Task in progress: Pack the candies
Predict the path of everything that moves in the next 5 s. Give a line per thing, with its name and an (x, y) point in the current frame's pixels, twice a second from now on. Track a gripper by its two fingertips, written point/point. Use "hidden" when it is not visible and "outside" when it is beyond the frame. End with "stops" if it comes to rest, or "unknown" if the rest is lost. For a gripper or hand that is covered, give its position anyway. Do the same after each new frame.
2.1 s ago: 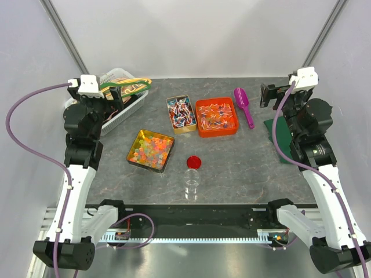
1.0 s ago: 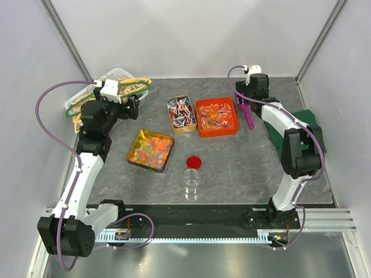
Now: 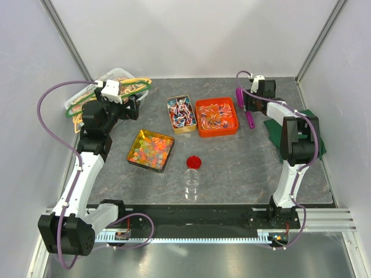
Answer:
purple plastic scoop: (244, 105) (244, 105) (243, 105) (240, 105) (246, 95) (233, 104) (219, 123) (210, 130) (197, 136) (191, 141) (188, 142)
robot's left gripper: (119, 96)/(139, 101) (119, 96)/(140, 101) (121, 97)/(141, 102) (121, 97)/(141, 102) (126, 99)/(145, 105) (136, 108)/(152, 115) (135, 113)/(150, 120) (131, 127)/(143, 133) (134, 135)/(140, 138) (136, 137)/(139, 139) (140, 133)/(140, 133)
robot's right gripper: (244, 108)/(254, 106) (241, 110)/(251, 109) (241, 111)/(249, 110) (240, 109)/(244, 109) (247, 103)/(251, 102) (236, 108)/(239, 104) (223, 128)/(224, 124) (217, 133)/(219, 129) (202, 138)/(202, 133) (198, 143)/(198, 139) (198, 144)/(198, 139)

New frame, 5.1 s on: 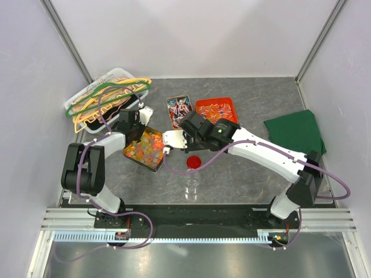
purple plastic scoop: (187, 142) (181, 139) (175, 136) (172, 139) (172, 142) (172, 146) (170, 150) (166, 155) (163, 157) (161, 159) (160, 160)
gold tin of colorful star candies: (147, 149) (149, 145) (151, 146) (152, 146) (152, 148) (152, 150) (152, 153) (150, 156) stops
robot's left gripper: (140, 133)/(140, 133) (140, 122)/(140, 122) (146, 126)/(146, 126) (146, 128)/(146, 128) (146, 129)/(146, 129) (148, 131)/(148, 131) (146, 134)/(146, 134) (146, 137)/(146, 137) stops
robot's right gripper: (197, 142)/(197, 137) (190, 136)/(188, 132) (180, 135)/(177, 132) (179, 141)/(175, 138) (173, 143)/(170, 140) (178, 146)/(175, 144) (175, 152)/(172, 149) (172, 159)/(170, 155) (170, 162)/(168, 158) (166, 164)/(165, 160) (165, 165)/(165, 161)

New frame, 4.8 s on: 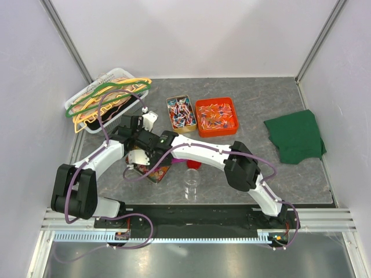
purple plastic scoop: (161, 160) (159, 160) (159, 160) (160, 160) (163, 160) (168, 160) (171, 161) (175, 152) (192, 146) (210, 157) (216, 163)
robot's left gripper: (145, 139)/(145, 139) (145, 139)/(145, 139) (145, 139)/(145, 139) (145, 139)/(145, 139) (145, 139)/(145, 139) (146, 140)/(146, 140) (146, 141)/(146, 141) (146, 141)/(146, 141) (148, 144)/(148, 144) stops
robot's right gripper: (165, 165)/(165, 161) (165, 165)/(164, 161) (165, 165)/(164, 161) (165, 165)/(164, 161) (167, 163)/(166, 159) (178, 160)/(178, 156) (180, 164)/(179, 160) (183, 153)/(182, 148) (204, 147)/(204, 143) (225, 161)/(224, 156) (227, 161)/(226, 156)

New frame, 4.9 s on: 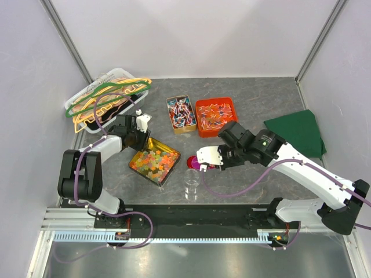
purple plastic scoop: (216, 163) (216, 164) (216, 165) (216, 164) (215, 163) (214, 162) (214, 161) (213, 160) (213, 159) (211, 159) (209, 159)
robot's right gripper: (227, 161)/(226, 156) (229, 163)/(227, 158) (227, 161)/(225, 157) (225, 159)/(223, 155) (225, 159)/(223, 155) (225, 158)/(222, 154) (223, 157)/(221, 153) (221, 156)/(218, 153) (221, 156)/(218, 152) (219, 157)/(216, 153) (215, 161)/(211, 157)

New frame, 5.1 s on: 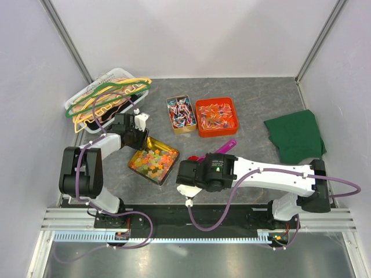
purple plastic scoop: (209, 159) (205, 162) (202, 162) (200, 161) (201, 156) (200, 151) (198, 146) (201, 141) (217, 138) (233, 134) (242, 130)
robot's left gripper: (140, 143)/(147, 146) (140, 143)/(147, 146) (140, 143)/(146, 146) (139, 143)/(146, 146) (139, 143)/(145, 146) (139, 143)/(145, 146) (138, 142)/(145, 145) (137, 129)/(147, 134) (161, 146)/(167, 162) (170, 157)/(172, 174) (183, 160)/(184, 173)
robot's right gripper: (215, 160)/(211, 156) (212, 163)/(208, 160) (210, 160)/(206, 158) (208, 159)/(204, 157) (210, 154)/(207, 151) (209, 150)/(205, 147) (200, 142)/(197, 138) (205, 145)/(203, 140) (228, 129)/(228, 124) (251, 138)/(252, 134) (250, 138)/(252, 134)

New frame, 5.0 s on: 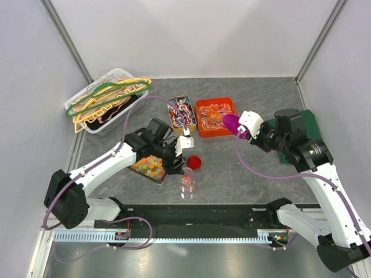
purple plastic scoop: (242, 130) (242, 132) (242, 134) (242, 133) (245, 130) (244, 128) (235, 125) (224, 127) (218, 127) (216, 126) (215, 127)
clear jar: (187, 181) (188, 177) (188, 173) (194, 162) (198, 155) stops
red round lid: (194, 162) (194, 162) (194, 162) (198, 152) (199, 146) stops
robot's left gripper: (183, 160)/(184, 173) (188, 165)/(188, 167) (190, 161)/(190, 161) (196, 150)/(196, 150) (198, 140)/(200, 145) (195, 123)/(201, 138) (190, 105)/(198, 120) (201, 113)/(207, 125) (203, 117)/(208, 125) (205, 121)/(207, 124) (206, 122)/(206, 123)
robot's right gripper: (250, 138)/(252, 134) (249, 142)/(252, 138) (248, 142)/(251, 137) (249, 141)/(251, 137) (252, 139)/(254, 135) (251, 138)/(254, 134) (246, 134)/(249, 130) (236, 133)/(238, 129) (229, 131)/(231, 127) (225, 133)/(227, 129) (225, 134)/(226, 129)

